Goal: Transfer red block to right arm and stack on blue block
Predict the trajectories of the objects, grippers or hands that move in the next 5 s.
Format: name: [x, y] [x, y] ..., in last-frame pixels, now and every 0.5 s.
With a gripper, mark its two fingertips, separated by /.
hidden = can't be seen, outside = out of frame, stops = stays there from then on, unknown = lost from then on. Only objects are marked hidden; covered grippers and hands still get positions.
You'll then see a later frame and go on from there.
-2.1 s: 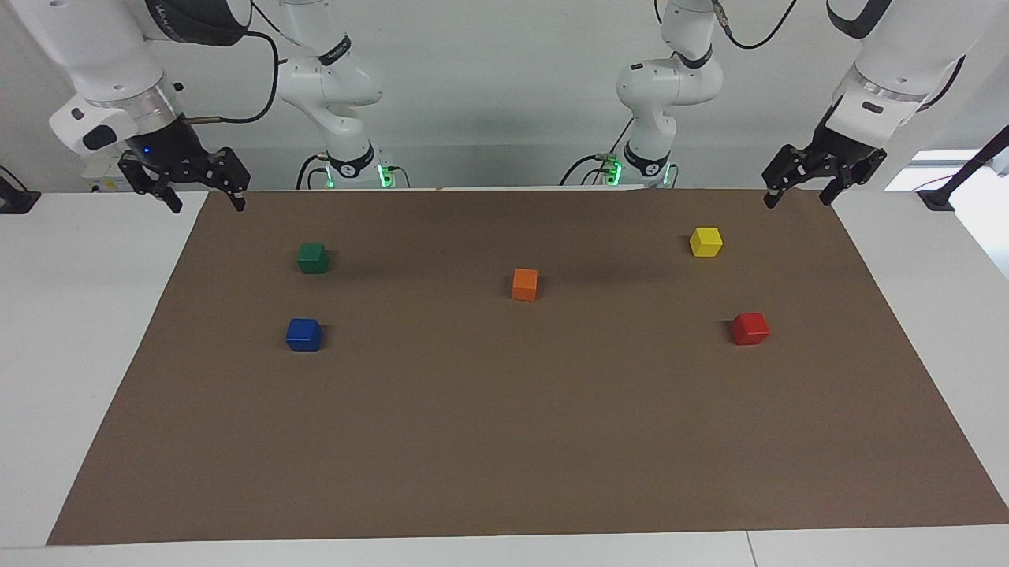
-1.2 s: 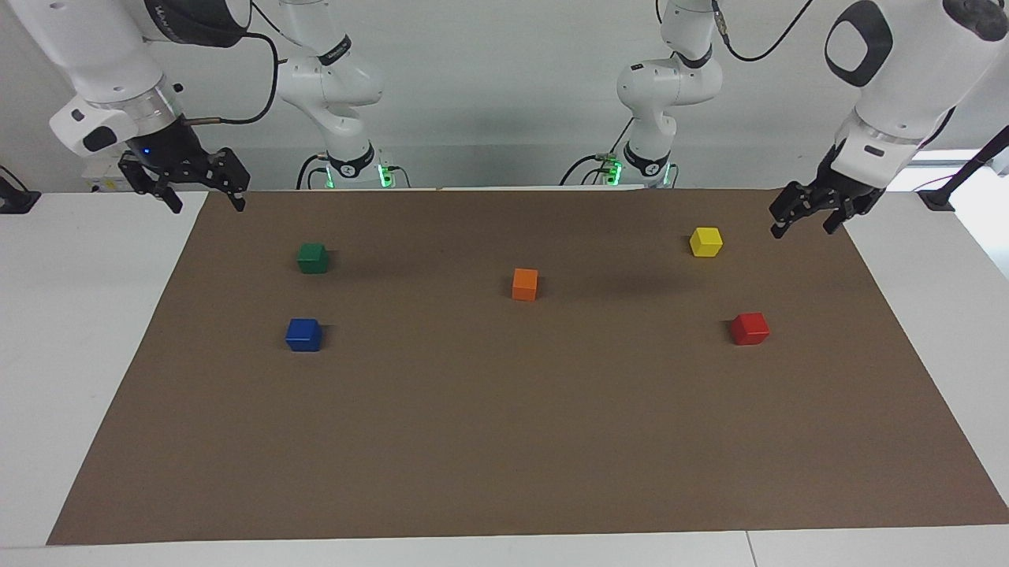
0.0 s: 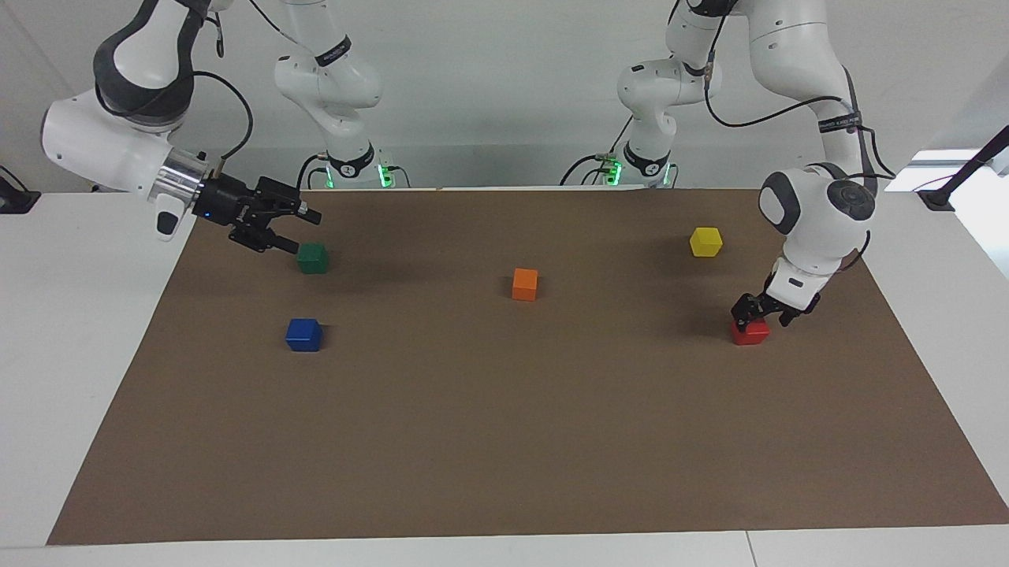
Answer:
red block: [750, 329] [751, 329] [724, 283] [673, 222] [620, 190] [589, 183] [566, 180] [556, 180] stops
robot's left gripper: [742, 329]/[782, 324] [739, 336]/[763, 333] [732, 300]/[752, 292] [661, 229]/[675, 214] [607, 205]/[611, 184] [593, 201]/[589, 176] [561, 202]/[554, 179] stops
robot's right gripper: [301, 248]/[321, 221] [362, 234]/[360, 194] [425, 191]/[397, 154] [466, 180]/[425, 154] [499, 175]/[458, 159] [526, 188]/[487, 178] [547, 201]/[511, 189] [560, 205]/[525, 191] [573, 193]/[536, 177] [576, 190]/[549, 175] [576, 189]/[554, 177]

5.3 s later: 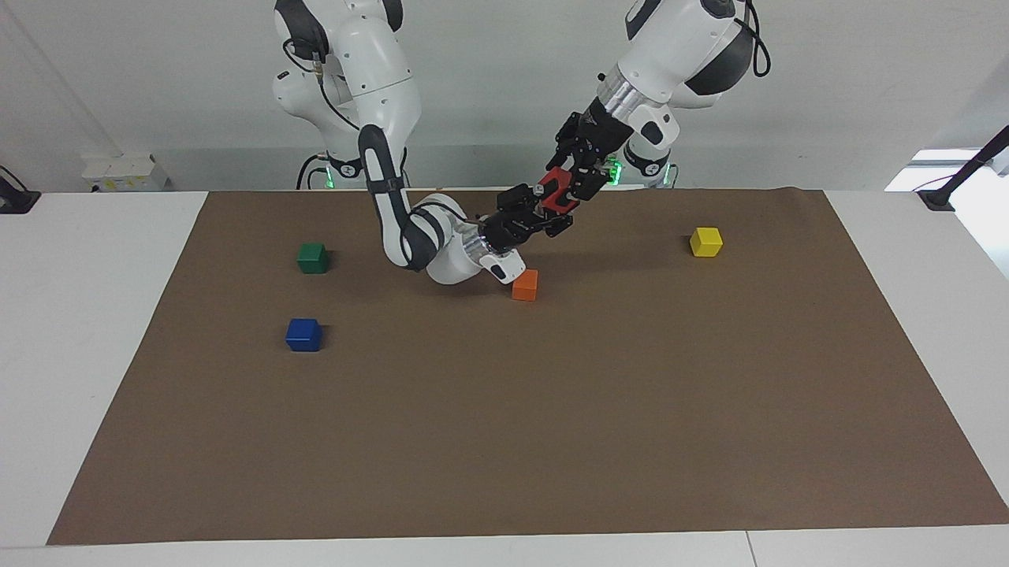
red block: [557, 189] [557, 181] [527, 184] [487, 180] [450, 182] [408, 178] [339, 188] [303, 219] [301, 273] [289, 298] [295, 315]
robot's left gripper: [559, 203]/[549, 172] [614, 213]/[598, 176] [703, 236]/[692, 206] [737, 243]/[759, 222] [763, 236]/[806, 222] [749, 242]/[795, 230] [744, 227]/[789, 214] [743, 223]/[791, 215] [747, 228]/[796, 220] [745, 223]/[796, 216] [727, 218]/[780, 213]
robot's right gripper: [580, 196]/[558, 183] [578, 187]/[556, 172] [548, 186]/[526, 169] [503, 196]/[490, 174] [464, 200]/[467, 177] [410, 197]/[429, 178] [334, 203]/[364, 194] [287, 228]/[319, 228] [289, 283]/[318, 286] [276, 307]/[304, 311] [283, 324]/[310, 327]

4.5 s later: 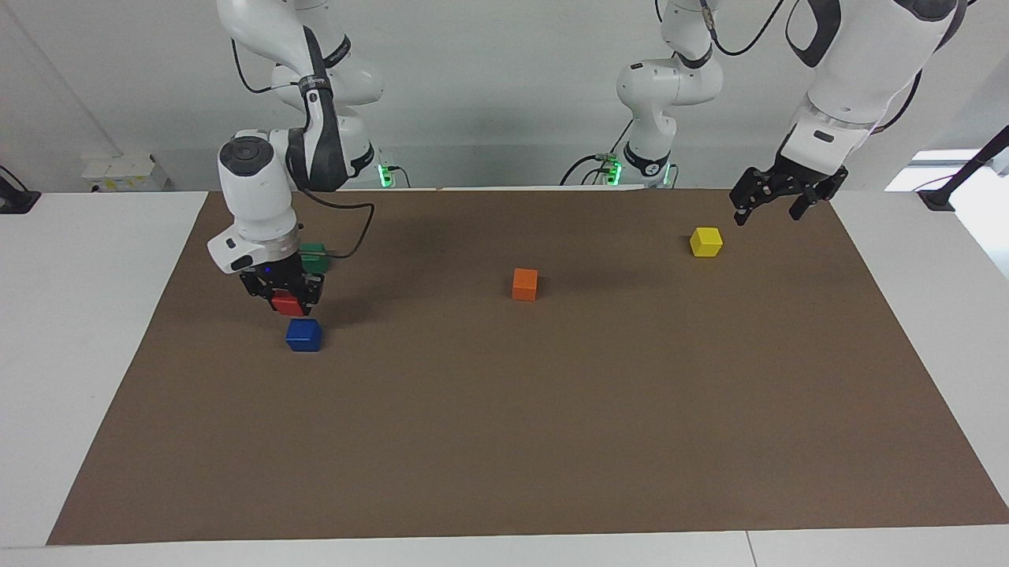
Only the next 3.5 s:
robot's right gripper: [277, 308]/[305, 312] [283, 325]/[310, 328] [281, 327]/[308, 331] [278, 327]/[310, 331] [261, 321]/[308, 327] [231, 276]/[285, 276] [209, 203]/[268, 198] [188, 197]/[249, 192]

